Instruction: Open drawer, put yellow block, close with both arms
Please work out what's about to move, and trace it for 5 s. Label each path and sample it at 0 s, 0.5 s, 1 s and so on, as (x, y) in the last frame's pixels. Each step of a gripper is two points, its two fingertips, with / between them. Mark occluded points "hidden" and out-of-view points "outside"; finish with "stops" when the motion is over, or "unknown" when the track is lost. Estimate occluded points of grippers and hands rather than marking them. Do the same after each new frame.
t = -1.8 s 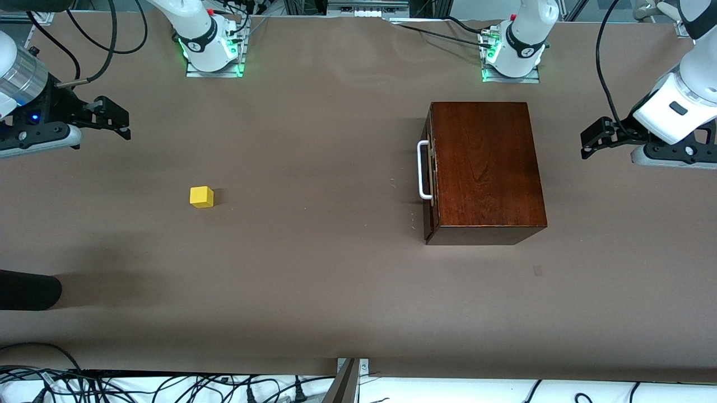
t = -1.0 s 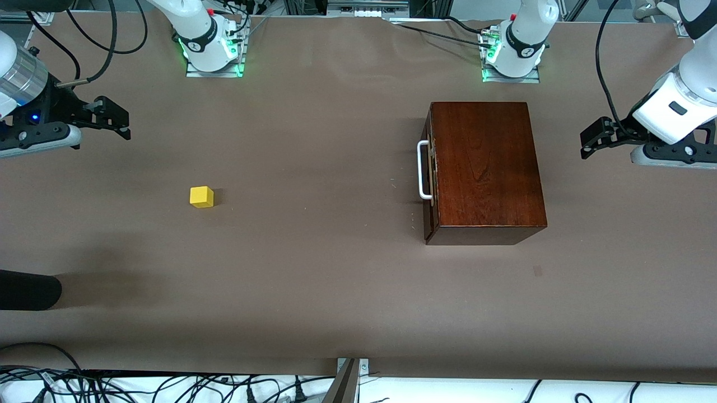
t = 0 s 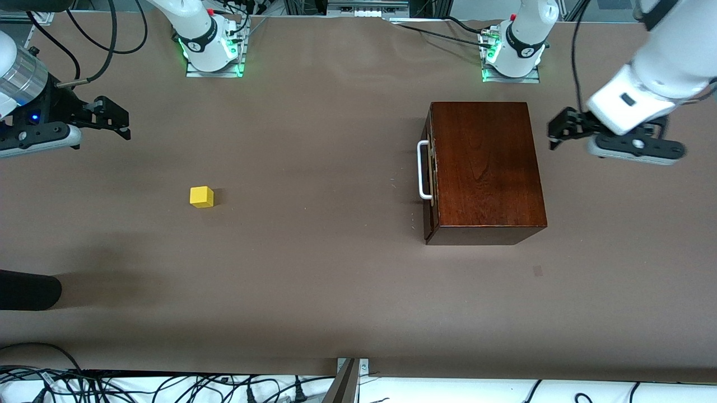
wooden drawer with white handle: (473, 171) (473, 171) (473, 171) (473, 171) (473, 171) (469, 171) (458, 171) (448, 171) (439, 171) stops
robot's left gripper: (553, 145)/(599, 152) (471, 153)/(512, 153) (405, 154)/(442, 154) (388, 153)/(421, 153) (392, 162)/(423, 163) (391, 165)/(422, 166) (384, 166)/(415, 166) (369, 168)/(400, 167) (356, 167)/(387, 165) (350, 166)/(382, 165) (382, 154)/(418, 147)
robot's right gripper: (80, 145)/(127, 137) (80, 145)/(127, 137) (80, 145)/(127, 137) (80, 145)/(127, 137) (78, 145)/(124, 137) (74, 145)/(121, 137) (75, 145)/(121, 137) (75, 146)/(122, 138) (83, 148)/(128, 139) (101, 157)/(142, 148) (110, 162)/(150, 153)

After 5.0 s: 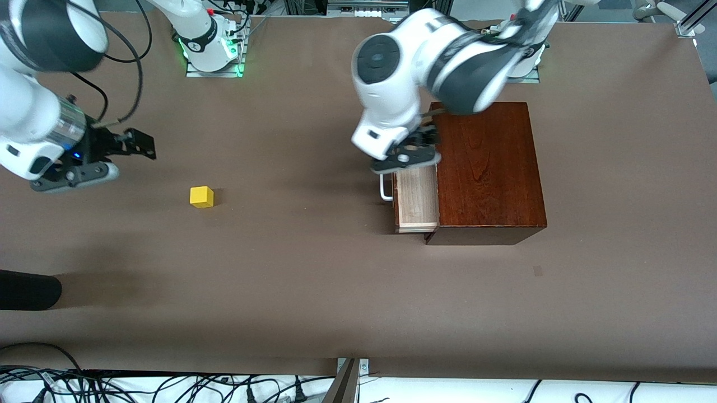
yellow block: (202, 197) (202, 197) (202, 197) (202, 197) (201, 197) (199, 203) (199, 212) (230, 204) (299, 180) (367, 155) (396, 142)
robot's left gripper: (386, 154)/(423, 147) (494, 180)/(539, 176) (574, 163)/(622, 167) (592, 152)/(640, 159) (598, 148)/(645, 153) (596, 144)/(643, 148) stops
robot's right gripper: (112, 164)/(152, 156) (142, 184)/(177, 177) (164, 195)/(196, 189) (178, 200)/(208, 194) (184, 200)/(212, 196) (192, 201)/(208, 199) (187, 215)/(204, 208) (210, 213)/(228, 201) (296, 194)/(307, 176) (375, 166)/(378, 148) (400, 141)/(399, 125)

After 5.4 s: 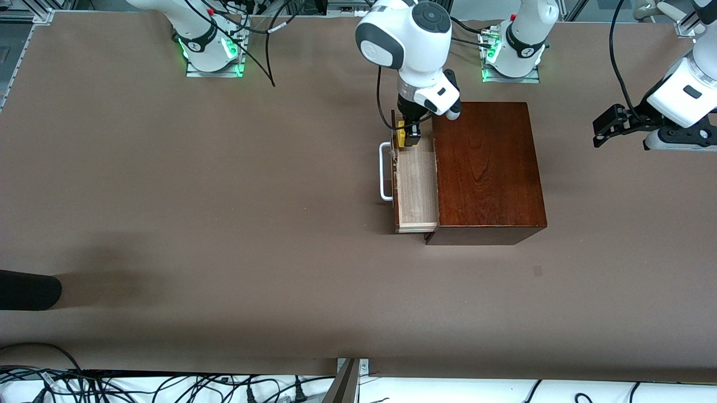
yellow block: (407, 134) (411, 138) (409, 147) (410, 153) stops
robot's left gripper: (597, 143)/(643, 145) (597, 143)/(643, 145) (597, 143)/(643, 145) (597, 143)/(643, 145) (597, 143)/(643, 145) (597, 143)/(643, 145) (596, 143)/(643, 145) (593, 143)/(640, 146) (534, 139)/(577, 150) (449, 122)/(484, 142) (378, 127)/(397, 158)
robot's right gripper: (408, 145)/(406, 129) (413, 148)/(411, 133) (410, 158)/(408, 143) (410, 161)/(408, 146) (409, 171)/(406, 145) (417, 166)/(415, 139) (370, 197)/(379, 165) (278, 215)/(306, 179) (158, 199)/(199, 168) (70, 163)/(113, 142) (85, 157)/(130, 143)

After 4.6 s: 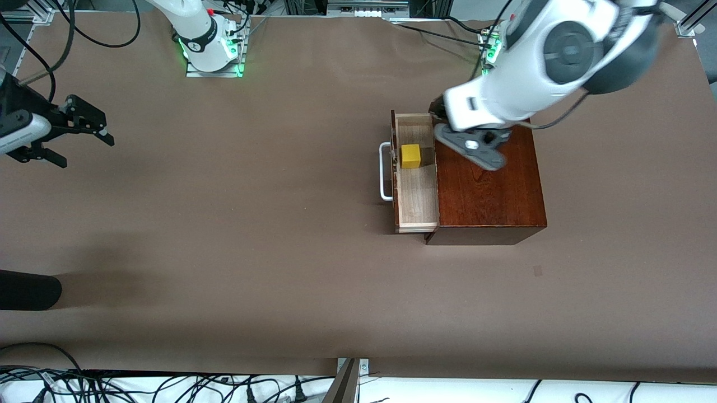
wooden drawer with white handle: (435, 171) (435, 171) (435, 171) (435, 171) (444, 171) (462, 171) (473, 171) stops
robot's left gripper: (440, 121)/(474, 142) (371, 130)/(388, 161) (360, 146)/(361, 178) (372, 147)/(369, 177) (391, 149)/(386, 179) (414, 149)/(410, 180) (420, 150)/(417, 181) (409, 143)/(414, 176) (454, 143)/(480, 172) (567, 159)/(614, 178) (596, 158)/(646, 162)
robot's right gripper: (68, 163)/(112, 143) (86, 156)/(131, 142) (85, 144)/(129, 134) (82, 143)/(127, 134) stops

